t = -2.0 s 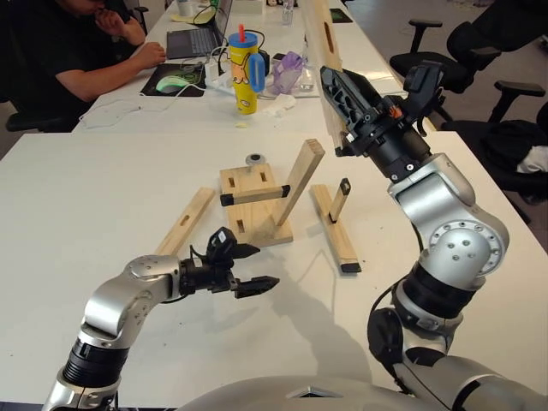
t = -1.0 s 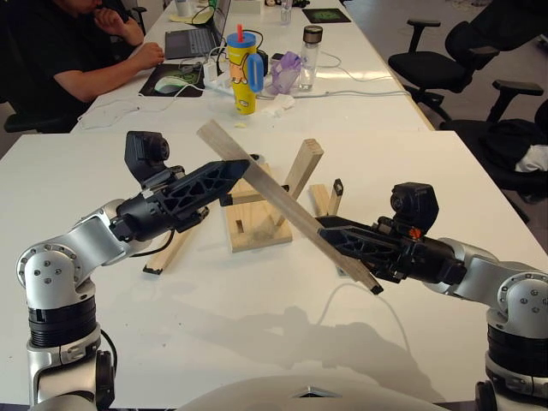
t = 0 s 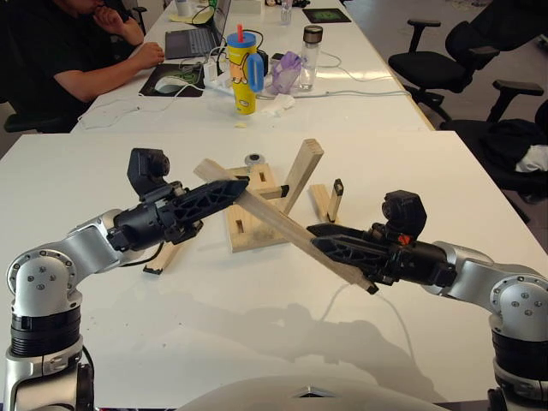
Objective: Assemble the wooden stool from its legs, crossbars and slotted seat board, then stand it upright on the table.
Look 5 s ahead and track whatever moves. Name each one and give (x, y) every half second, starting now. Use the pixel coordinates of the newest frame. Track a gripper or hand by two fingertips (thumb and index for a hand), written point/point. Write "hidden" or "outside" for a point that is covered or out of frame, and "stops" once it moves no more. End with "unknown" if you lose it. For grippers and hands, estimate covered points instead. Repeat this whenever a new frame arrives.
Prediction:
slotted wooden seat board: (255, 206) (255, 206) (255, 206) (257, 206) (264, 206) (265, 209) (265, 211) (267, 212) (268, 216) (263, 214) (258, 212)
wooden stool leg: (298, 182) (298, 182) (298, 182) (301, 181) (314, 177) (314, 181) (314, 183) (319, 185) (319, 188) (312, 187) (306, 185)
black-tipped wooden crossbar: (254, 195) (254, 195) (254, 195) (257, 195) (273, 194) (273, 198) (272, 200) (277, 200) (278, 203) (272, 202) (266, 202)
wooden stool leg: (283, 225) (220, 214) (161, 184) (179, 183) (202, 188) (213, 196) (216, 199) (232, 201) (240, 203) (232, 202) (225, 202)
left gripper: (247, 183)/(250, 177) (197, 186)/(194, 178) (144, 162)/(137, 155) (169, 166)/(161, 155) (200, 176)/(191, 161) (212, 185)/(204, 169) (215, 191)/(207, 174) (238, 198)/(231, 177) (248, 197)/(241, 178) (248, 213)/(239, 193) (247, 194)/(231, 175)
right gripper: (311, 241)/(307, 228) (287, 246)/(292, 229) (257, 256)/(270, 236) (254, 253)/(266, 233) (266, 249)/(278, 229) (266, 254)/(276, 233) (265, 258)/(276, 235) (269, 259)/(278, 237) (267, 259)/(278, 239) (261, 253)/(269, 240) (256, 250)/(262, 240)
hand on the left: (159, 51)/(164, 57) (160, 51)/(165, 57) (161, 51)/(166, 57) (161, 51)/(166, 56) (163, 51)/(168, 56) (163, 51)/(168, 56) (162, 51)/(167, 57) (168, 53)/(173, 59) (174, 63)/(179, 69) (163, 63)/(168, 69) (156, 64)/(161, 70)
hand on the right: (110, 18)/(96, 10) (110, 18)/(97, 10) (111, 18)/(98, 10) (112, 17)/(99, 8) (113, 19)/(100, 11) (113, 18)/(101, 9) (113, 18)/(101, 9) (119, 21)/(108, 11) (127, 33)/(116, 25) (113, 33)/(102, 25) (105, 33)/(94, 25)

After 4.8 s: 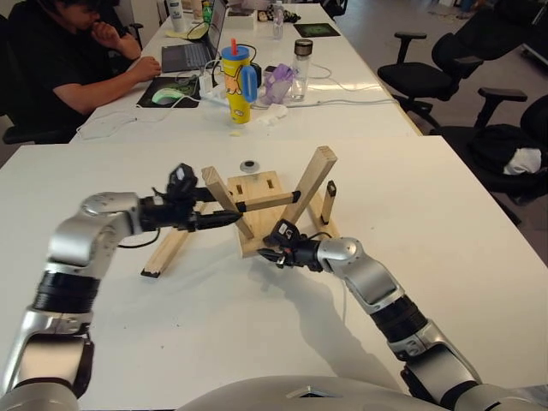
slotted wooden seat board: (259, 213) (257, 211) (254, 209) (253, 205) (253, 202) (255, 199) (244, 190) (242, 201) (243, 217) (243, 223) (243, 229)
wooden stool leg: (308, 186) (303, 184) (299, 183) (294, 182) (290, 182) (289, 176) (254, 171) (221, 184) (192, 201) (181, 208) (178, 208)
black-tipped wooden crossbar: (267, 202) (263, 201) (259, 199) (254, 195) (249, 192) (249, 186) (221, 170) (205, 174) (193, 183) stops
wooden stool leg: (227, 202) (223, 201) (218, 198) (212, 192) (207, 186) (207, 179) (188, 156) (186, 153) (189, 156) (191, 158) (199, 158)
wooden stool leg: (332, 228) (332, 228) (332, 228) (332, 228) (332, 228) (332, 228) (332, 228) (330, 224) (327, 219) stops
black-tipped wooden crossbar: (329, 202) (329, 202) (329, 202) (331, 201) (333, 201) hidden hidden hidden (326, 189) stops
left gripper: (242, 215)/(230, 195) (254, 162)/(233, 146) (256, 124)/(229, 112) (216, 143)/(198, 138) (176, 163)/(166, 165) (183, 162)/(174, 162) (183, 178)/(175, 180) (183, 195)/(176, 195) (184, 211)/(178, 208) (168, 174)/(161, 171) (163, 197)/(155, 193)
right gripper: (257, 251)/(264, 240) (254, 248)/(260, 241) (258, 241)/(264, 237) (292, 212)/(298, 209) (325, 184)/(332, 182) (318, 150)/(326, 148) (294, 173)/(301, 171) (251, 182)/(258, 179) (200, 187)/(207, 183) (230, 207)/(235, 202) (280, 232)/(284, 227)
hand on the left: (156, 64)/(161, 70) (156, 64)/(161, 70) (156, 63)/(161, 69) (156, 58)/(161, 64) (157, 52)/(162, 58) (161, 50)/(167, 56) stops
hand on the right: (104, 33)/(93, 25) (105, 33)/(94, 25) (105, 32)/(95, 24) (105, 26)/(94, 17) (105, 19)/(93, 11) (110, 17)/(97, 9) (111, 21)/(100, 13) (126, 29)/(122, 25) (145, 38)/(150, 39) (153, 41)/(161, 45) (155, 42)/(164, 46)

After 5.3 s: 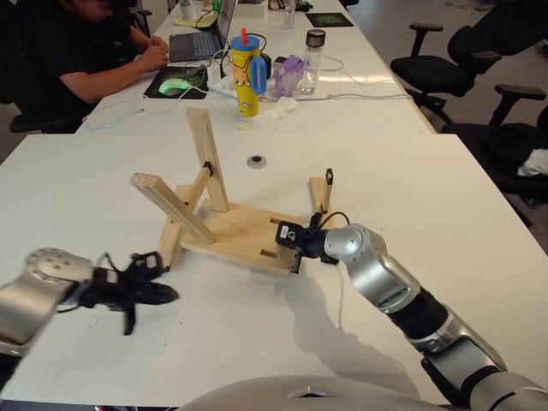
slotted wooden seat board: (243, 236) (242, 238) (258, 226) (266, 223) (271, 221) stops
wooden stool leg: (172, 207) (177, 189) (225, 153) (235, 149) stops
black-tipped wooden crossbar: (197, 187) (211, 181) (259, 159) (269, 155) (268, 152) stops
wooden stool leg: (208, 159) (234, 161) (293, 153) (303, 150) (302, 146) stops
wooden stool leg: (325, 217) (325, 217) (325, 217) (325, 217) (325, 217) (326, 216) (344, 179) (346, 141) (303, 175) (289, 202) (256, 196)
black-tipped wooden crossbar: (326, 189) (326, 190) (327, 191) (329, 191) (329, 191) (329, 190) (364, 155) (401, 115) (373, 141) (352, 163) (311, 161)
left gripper: (179, 296)/(174, 289) (213, 253)/(209, 247) (229, 228)/(227, 223) (237, 235)/(234, 230) (240, 248)/(237, 243) (242, 243)/(238, 238) (243, 216)/(238, 209) (250, 181)/(244, 171) (262, 180)/(256, 170) (266, 177)/(255, 167) (238, 171)/(226, 162)
right gripper: (279, 242)/(283, 237) (260, 254)/(264, 248) (252, 245)/(257, 240) (275, 229)/(286, 224) (326, 218)/(353, 214) (325, 223)/(347, 220) (339, 197)/(360, 196) (346, 174)/(367, 171) (320, 217)/(335, 204) (310, 241)/(322, 225) (307, 252)/(319, 231)

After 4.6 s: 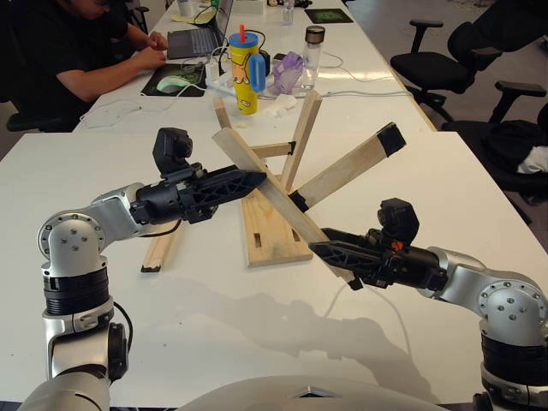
slotted wooden seat board: (275, 220) (275, 220) (275, 220) (274, 219) (273, 219) (273, 218) (273, 218) (272, 218) (270, 217) (260, 209) (253, 205)
wooden stool leg: (233, 147) (233, 147) (233, 147) (232, 147) (231, 147) (231, 146) (231, 146) (230, 146) (228, 146) (218, 139) (211, 134)
black-tipped wooden crossbar: (267, 151) (267, 151) (267, 151) (266, 150) (266, 149) (265, 149) (265, 149) (264, 149) (262, 148) (251, 141) (244, 137)
wooden stool leg: (301, 142) (301, 142) (301, 142) (300, 142) (299, 141) (299, 141) (299, 141) (298, 141) (295, 140) (283, 134) (276, 130)
wooden stool leg: (286, 207) (248, 194) (211, 180) (215, 188) (219, 196) (226, 200) (231, 202) (236, 209) (237, 211) (221, 200) (210, 193)
black-tipped wooden crossbar: (348, 168) (301, 160) (255, 152) (258, 165) (260, 178) (269, 190) (277, 198) (282, 207) (282, 210) (265, 200) (254, 193)
left gripper: (266, 176)/(254, 167) (231, 170)/(219, 161) (196, 163)/(184, 155) (205, 176)/(193, 164) (213, 189)/(202, 174) (224, 197)/(214, 178) (233, 203)/(223, 181) (237, 224)/(228, 201) (215, 216)/(201, 189) (183, 200)/(148, 183) (175, 222)/(133, 216)
right gripper: (308, 246)/(319, 229) (307, 253)/(319, 231) (305, 260)/(319, 233) (298, 262)/(310, 233) (291, 264)/(301, 232) (288, 267)/(295, 234) (288, 269)/(293, 236) (286, 270)/(292, 236) (283, 267)/(290, 235) (265, 254)/(277, 226) (249, 246)/(266, 223)

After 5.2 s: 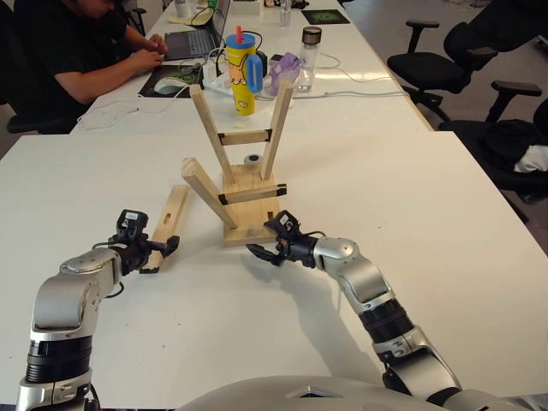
wooden stool leg: (167, 228) (167, 228) (159, 210) (149, 39) (398, 92) (381, 133) (365, 175) (354, 197) (356, 179) (345, 178) (321, 181)
left gripper: (178, 238)/(138, 234) (176, 247)/(149, 242) (164, 220)/(144, 216) (158, 45)/(129, 40) (340, 155)/(321, 134) (330, 184)/(315, 164) (320, 212)/(309, 193) (311, 231)/(302, 210) (274, 243)/(261, 220) (250, 242)/(231, 221) (260, 247)/(242, 224)
right gripper: (246, 245)/(264, 224) (253, 229)/(274, 208) (289, 225)/(312, 208) (322, 187)/(346, 176) (366, 164)/(382, 163) (378, 161)/(380, 159) (390, 159)/(378, 156) (384, 165)/(374, 159) (367, 161)/(373, 150) (356, 161)/(360, 149) (327, 168)/(330, 153)
hand on the left: (156, 53)/(163, 58) (158, 52)/(164, 59) (157, 52)/(163, 59) outside (133, 55)/(140, 59) (135, 55)/(141, 60) (136, 55)/(143, 60) (136, 55)/(143, 61) (134, 57)/(141, 63) (133, 56)/(140, 63) (137, 54)/(144, 62)
hand on the right: (155, 44)/(163, 51) (145, 41)/(153, 45) (127, 51)/(137, 51) outside (129, 48)/(137, 53) (131, 48)/(138, 53) (132, 48)/(140, 53) (133, 48)/(140, 53) stops

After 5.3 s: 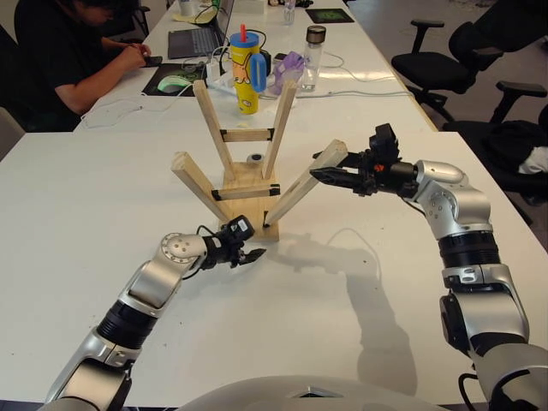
slotted wooden seat board: (250, 201) (250, 201) (249, 201) (246, 202) (244, 202) (241, 201) (238, 200) stops
wooden stool leg: (201, 187) (201, 187) (201, 188) (198, 188) (195, 188) (191, 186) (188, 183) (184, 180) (183, 180) (181, 178) (186, 176)
black-tipped wooden crossbar: (247, 192) (247, 192) (246, 192) (243, 191) (239, 191) (236, 190) (232, 188) stops
wooden stool leg: (306, 183) (304, 180) (300, 178) (291, 180) (282, 182) (276, 183) (271, 182) stops
left gripper: (266, 250)/(248, 226) (270, 249)/(252, 226) (272, 247)/(255, 225) (273, 246)/(256, 225) (274, 245)/(257, 224) (258, 208)/(251, 200) (232, 149)/(242, 159) (205, 89)/(233, 118) (229, 141)/(245, 164) (205, 146)/(231, 162) (216, 216)/(230, 223)
right gripper: (310, 172)/(313, 155) (308, 171)/(308, 153) (304, 171)/(302, 152) (291, 174)/(291, 155) (278, 177)/(279, 157) (270, 177)/(272, 158) (265, 177)/(270, 157) (260, 176)/(267, 157) (259, 176)/(265, 157) (258, 183)/(264, 161) (264, 197)/(272, 170)
hand on the left: (140, 53)/(146, 62) (140, 54)/(146, 62) (139, 54)/(145, 63) (134, 56)/(140, 64) (129, 58)/(135, 66) (128, 58)/(134, 67) (130, 58)/(136, 67) (132, 58)/(139, 67) (130, 60)/(136, 69) (128, 57)/(134, 66) (134, 56)/(140, 64)

